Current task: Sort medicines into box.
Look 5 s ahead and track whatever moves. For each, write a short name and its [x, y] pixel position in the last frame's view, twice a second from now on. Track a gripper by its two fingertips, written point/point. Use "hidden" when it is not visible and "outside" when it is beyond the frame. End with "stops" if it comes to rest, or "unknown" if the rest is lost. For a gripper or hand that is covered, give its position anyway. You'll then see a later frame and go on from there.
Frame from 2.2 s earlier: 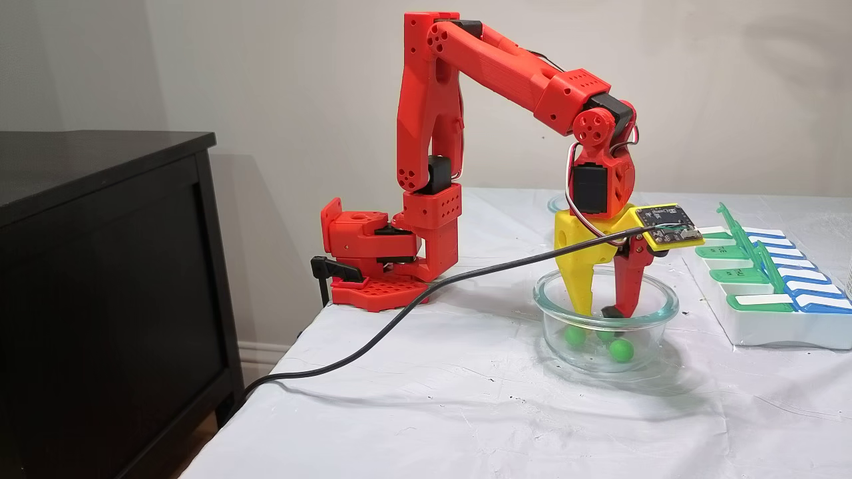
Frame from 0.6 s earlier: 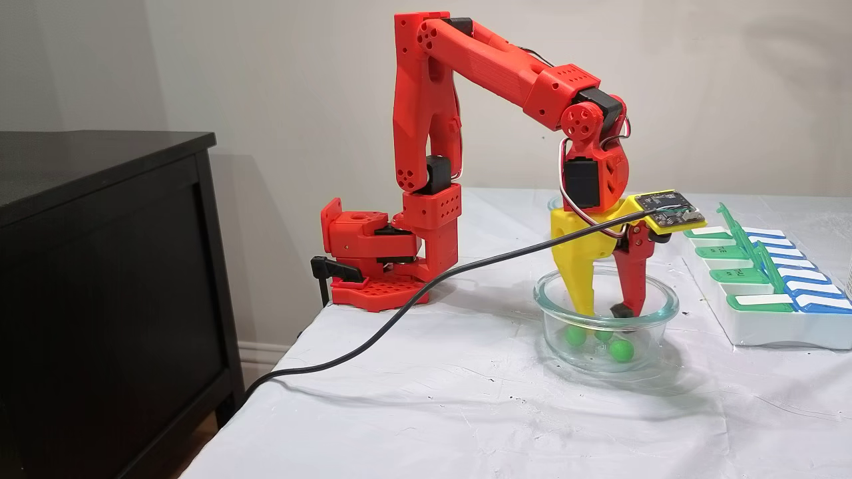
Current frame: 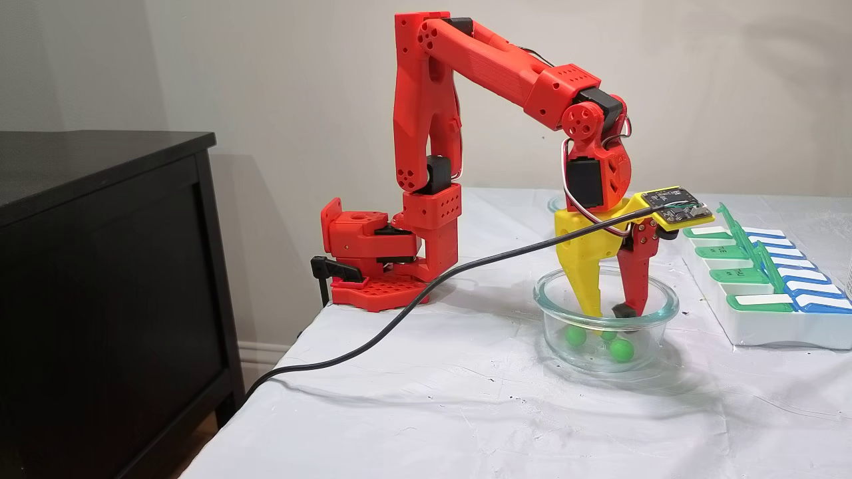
green ball: [607, 331] [606, 333] [606, 333] [606, 333] [608, 331] [620, 302] [655, 235] [695, 191] [704, 214] [714, 221] [718, 225]
red and yellow gripper: [596, 330]/[623, 319] [590, 334]/[614, 323] [592, 331]/[615, 319] [592, 333]/[614, 321] [595, 332]/[613, 320] [607, 308]/[623, 296] [643, 246]/[658, 232] [684, 203]/[697, 188] [695, 226]/[706, 211] [700, 235]/[713, 216] [696, 244]/[711, 223]

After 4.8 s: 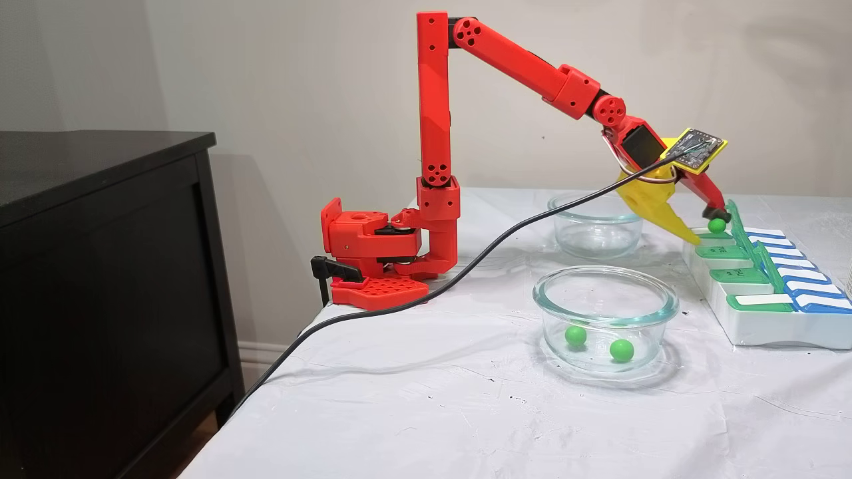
red and yellow gripper: [699, 243]/[716, 220] [692, 245]/[704, 229] [678, 212]/[686, 206] [610, 241]/[620, 237] [586, 272]/[610, 268] [573, 295]/[609, 289] [574, 308]/[614, 301] [567, 323]/[606, 314] [563, 331]/[601, 320] [564, 335]/[601, 324] [564, 339]/[602, 327]

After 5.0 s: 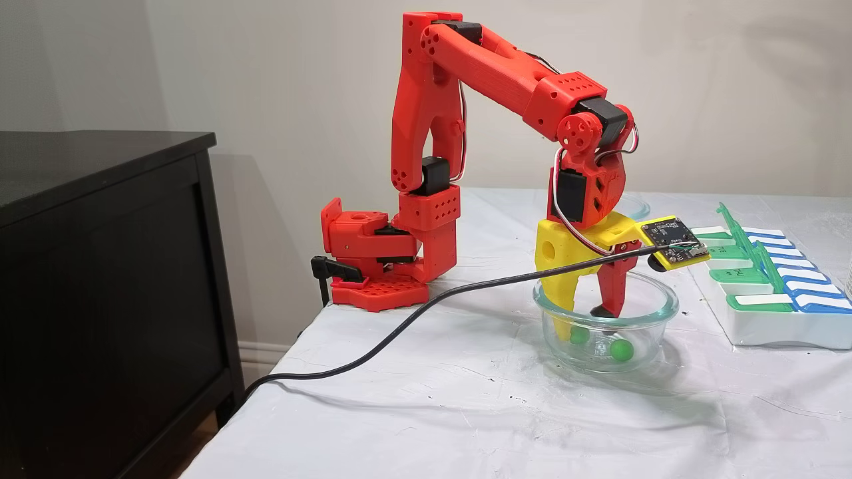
green ball: [579, 334] [580, 334] [581, 334] [582, 334] [580, 320] [629, 253] [690, 212] [710, 228] [715, 245] hidden hidden
red and yellow gripper: [564, 339]/[602, 327] [566, 341]/[598, 330] [568, 344]/[595, 334] [570, 346]/[591, 337] [565, 332]/[586, 320] [617, 268]/[636, 253] [683, 226]/[697, 210] [705, 241]/[718, 226] [709, 259]/[723, 242] [718, 266]/[740, 246] [713, 251]/[731, 236]

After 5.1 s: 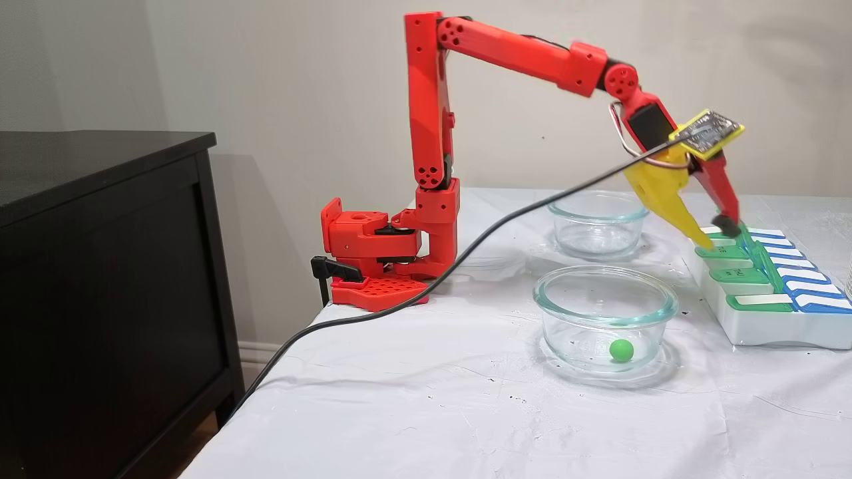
green ball: [622, 350] [622, 350] [622, 350] [622, 350] [623, 350] [626, 350] [631, 351] [625, 330] [655, 271] [726, 245] [743, 266]
red and yellow gripper: [711, 247]/[728, 233] [648, 238]/[658, 233] [607, 286]/[620, 279] [597, 315]/[621, 302] [605, 334]/[627, 320] [613, 352]/[632, 337] [619, 361]/[636, 345] [615, 342]/[629, 326] [645, 286]/[660, 268] [716, 258]/[733, 241] [730, 281]/[756, 267]

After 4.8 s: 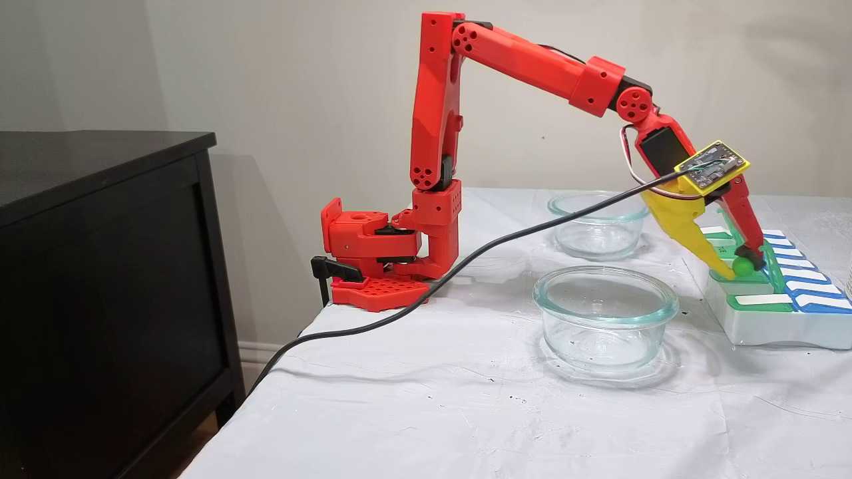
green pill box lid: [729, 221] [729, 221] [729, 221] [729, 221] [729, 221] [727, 222] [723, 225] [718, 232] [712, 239] stops
red and yellow gripper: [731, 277]/[751, 262] [728, 287]/[763, 274] [731, 277]/[743, 271] [733, 234]/[743, 228] [736, 191]/[743, 184] [731, 205]/[738, 199] [724, 228]/[731, 223] [715, 233]/[723, 228] [706, 237]/[715, 233] [724, 229]/[733, 224] [748, 217]/[756, 212]

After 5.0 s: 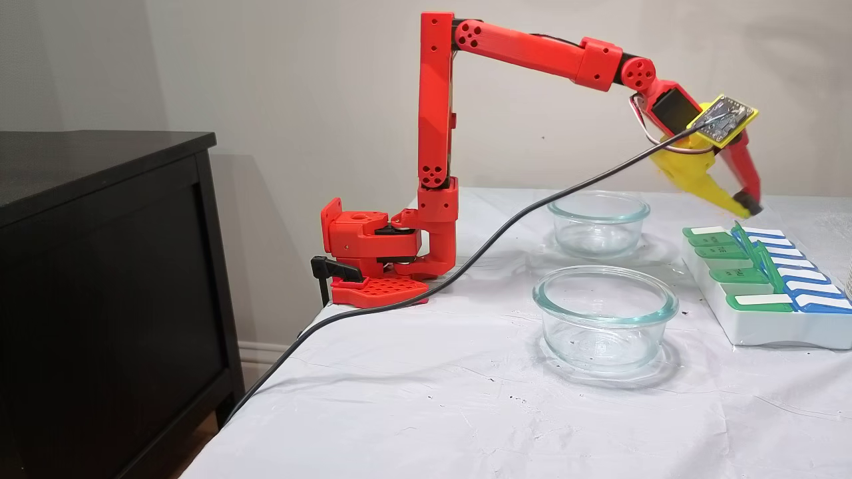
green pill box lid: [745, 242] [745, 242] [745, 242] [739, 247] [729, 263] stops
green pill box lid: [768, 266] [768, 266] [768, 266] [768, 266] [768, 266] [768, 266] [768, 266] [764, 270] [757, 276] [751, 282] [750, 287]
red and yellow gripper: [748, 217]/[756, 212] [756, 217]/[765, 212] [750, 218]/[759, 213] [737, 236]/[747, 230] [708, 259]/[719, 255] [715, 263]/[726, 259] [764, 234]/[774, 230] [781, 231]/[790, 226] [757, 260]/[766, 255] [739, 277]/[748, 273] [732, 277]/[743, 273]

